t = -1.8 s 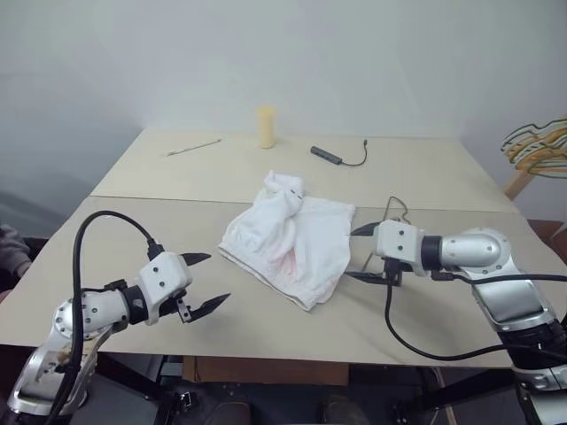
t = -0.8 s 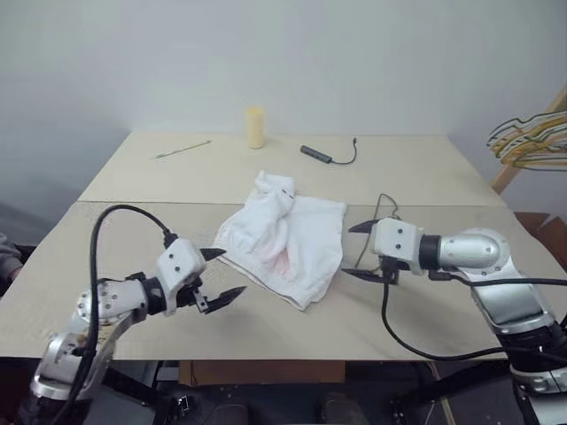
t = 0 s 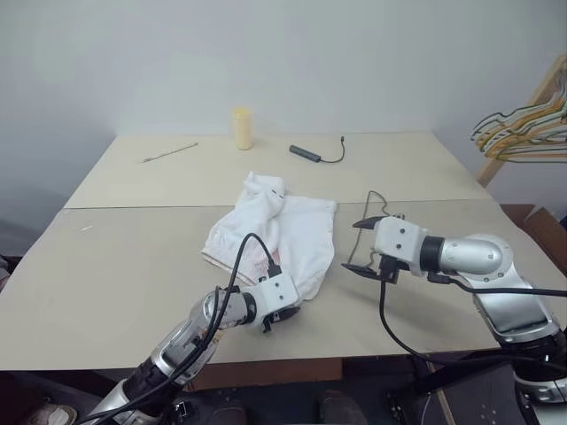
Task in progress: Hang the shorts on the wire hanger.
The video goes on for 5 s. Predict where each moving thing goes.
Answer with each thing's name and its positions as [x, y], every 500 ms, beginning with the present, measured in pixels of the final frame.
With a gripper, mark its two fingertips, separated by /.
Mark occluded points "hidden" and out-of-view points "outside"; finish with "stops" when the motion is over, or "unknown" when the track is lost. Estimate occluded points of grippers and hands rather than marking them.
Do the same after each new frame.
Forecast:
white shorts: [271, 241] [265, 236] [244, 251] [236, 256] [235, 266] [236, 268] [228, 252] [220, 235] [233, 253] [233, 258] [228, 251]
green wire hanger: [376, 235] [376, 235] [378, 235] [376, 235] [376, 235] [377, 236] [368, 234] [359, 231] [371, 235] [370, 235] [365, 233]
left gripper: [296, 297]/[300, 308] [257, 283]/[261, 288] [196, 289]/[200, 294] [177, 292]/[180, 298] [162, 292]/[164, 296] [162, 277]/[163, 282] [164, 275]/[165, 280] [166, 272]/[167, 277] [170, 286]/[171, 290] [171, 297]/[172, 301] [211, 308]/[214, 313]
right gripper: [352, 225]/[341, 264] [353, 224]/[346, 262] [326, 238]/[330, 270] [310, 255]/[315, 268] [316, 283]/[318, 290] [315, 284]/[316, 290] [315, 263]/[316, 268] [315, 241]/[317, 246] [325, 305]/[326, 311] [321, 302]/[324, 308] [323, 233]/[326, 239]

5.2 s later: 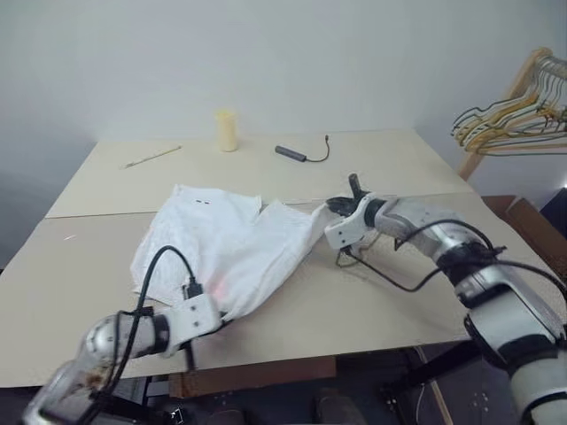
white shorts: [226, 248] [237, 242] [234, 246] [241, 246] [247, 245] [259, 244] [275, 242] [276, 242] stops
green wire hanger: [362, 232] [348, 229] [339, 228] [347, 228] [354, 229] [352, 229] [345, 227] [346, 227] [351, 227] [347, 227] [344, 226]
left gripper: [231, 312]/[234, 318] [291, 286]/[294, 292] [252, 267]/[267, 307] [167, 247]/[186, 282] [162, 251]/[179, 287] [162, 253]/[179, 289] [158, 255]/[171, 292] [157, 253]/[164, 285] [171, 247]/[171, 267] [177, 250]/[177, 267] [183, 256]/[183, 261]
right gripper: [325, 201]/[328, 206] [328, 188]/[330, 195] [358, 183]/[356, 220] [257, 239]/[253, 281] [235, 281]/[232, 309] [271, 281]/[272, 287] [325, 260]/[330, 278] [319, 263]/[324, 297] [301, 276]/[295, 307] [295, 294]/[295, 303] [292, 288]/[292, 294]

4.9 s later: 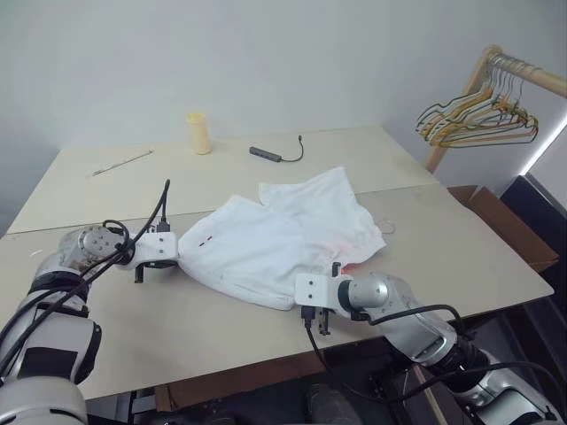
white shorts: [280, 243] [265, 231] [212, 242] [194, 267] [207, 283] [206, 293] [202, 294] [196, 297] [191, 299] [187, 301] [187, 302]
green wire hanger: [346, 227] [338, 225] [331, 225] [346, 228] [342, 226] [340, 226] [334, 225] [316, 219] [307, 218] [302, 218] [303, 218]
left gripper: [184, 257]/[184, 262] [170, 266]/[170, 271] [131, 323]/[131, 328] [132, 366]/[132, 371] [126, 375]/[123, 388] [122, 345]/[110, 388] [163, 263]/[162, 310] [187, 260]/[185, 303] [198, 263]/[197, 305] [207, 267]/[206, 308] [210, 270]/[211, 312]
right gripper: [293, 292]/[293, 298] [282, 273]/[282, 279] [259, 263]/[260, 269] [266, 266]/[269, 273] [294, 295]/[299, 304] [298, 288]/[311, 308] [307, 249]/[321, 262] [338, 258]/[352, 272] [331, 257]/[343, 270] [314, 252]/[324, 265] [311, 253]/[317, 265]

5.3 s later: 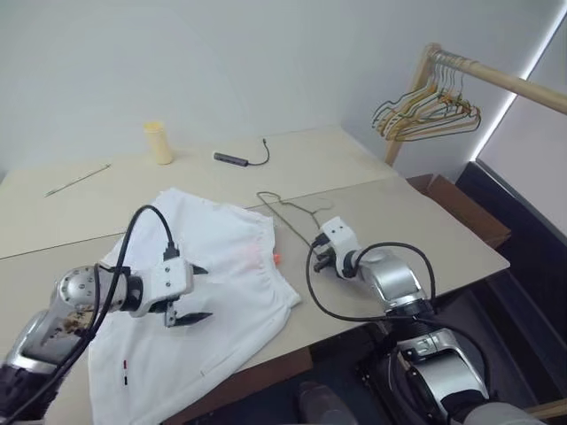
green wire hanger: [306, 219] [292, 190] [268, 155] [255, 161] [257, 156] [252, 140] [245, 122] [251, 120] [253, 118] [271, 115] [329, 156]
left gripper: [209, 272]/[214, 313] [228, 206]/[234, 229] [245, 143]/[247, 147] [244, 144]/[245, 148] [247, 142]/[249, 145] [238, 131]/[240, 134] [225, 118]/[227, 122] [232, 113]/[233, 118] [234, 111]/[236, 115] [233, 131]/[238, 141] [226, 216]/[236, 245]
right gripper: [315, 255]/[317, 267] [310, 240]/[311, 248] [299, 223]/[301, 227] [298, 228]/[296, 232] [307, 218]/[292, 233] [309, 224]/[299, 243] [309, 235]/[309, 254] [291, 233]/[289, 245] [281, 232]/[281, 237] [290, 229]/[290, 233] [334, 254]/[334, 258]

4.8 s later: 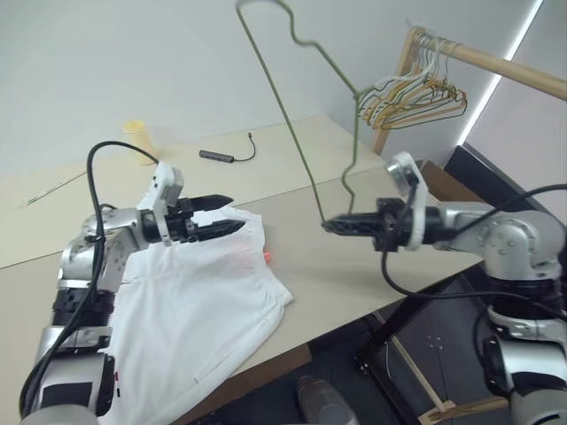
white shorts: [181, 304] [189, 300] [203, 295] [203, 294] [204, 294] [206, 294] [207, 293] [210, 291] [225, 280] [216, 287] [211, 290]
green wire hanger: [324, 104] [337, 234] [341, 251] [341, 255] [340, 259] [327, 259] [316, 250] [305, 238] [303, 217] [276, 223] [259, 222]
left gripper: [234, 199]/[246, 222] [214, 242]/[221, 280] [211, 248]/[219, 286] [211, 251]/[219, 290] [212, 255]/[220, 293] [211, 259]/[219, 297] [213, 264]/[221, 302] [215, 267]/[222, 306] [218, 267]/[225, 305] [200, 179]/[208, 226] [204, 192]/[202, 237]
right gripper: [322, 223]/[322, 227] [353, 300]/[353, 305] [363, 308]/[364, 312] [365, 314]/[366, 318] [368, 321]/[369, 325] [360, 320]/[361, 324] [345, 304]/[346, 308] [333, 292]/[335, 296] [328, 273]/[330, 276] [320, 266]/[321, 270] [315, 259]/[315, 263]

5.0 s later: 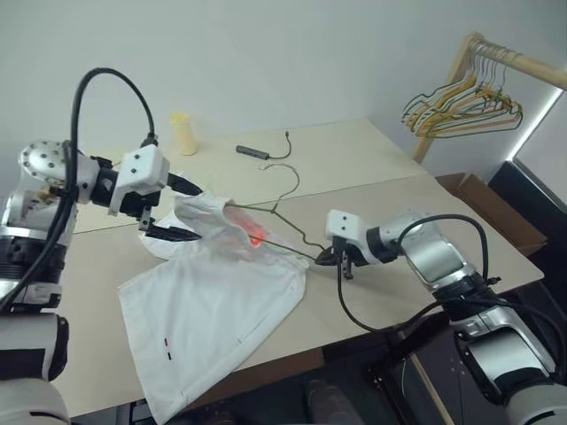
white shorts: [211, 290] [209, 293] [209, 293] [209, 293] [206, 289] [205, 289] [204, 289] [226, 286] [248, 283] stops
green wire hanger: [259, 222] [253, 230] [251, 231] [247, 229] [245, 203] [244, 201] [243, 198] [239, 198] [232, 201] [227, 205] [229, 197]
left gripper: [204, 192]/[202, 237] [216, 205]/[214, 238] [209, 213]/[219, 236] [208, 212]/[218, 229] [200, 192]/[213, 209] [198, 190]/[212, 207] [197, 188]/[211, 205] [188, 190]/[204, 207] [180, 197]/[196, 213] [177, 202]/[192, 219] [180, 196]/[197, 212]
right gripper: [315, 259]/[315, 263] [312, 262]/[313, 266] [312, 261]/[313, 266] [310, 249]/[307, 265] [339, 227]/[326, 250] [315, 249]/[309, 263] [291, 271]/[292, 275] [312, 255]/[314, 258] [331, 240]/[332, 243] [336, 235]/[337, 238] [338, 238]/[339, 242]

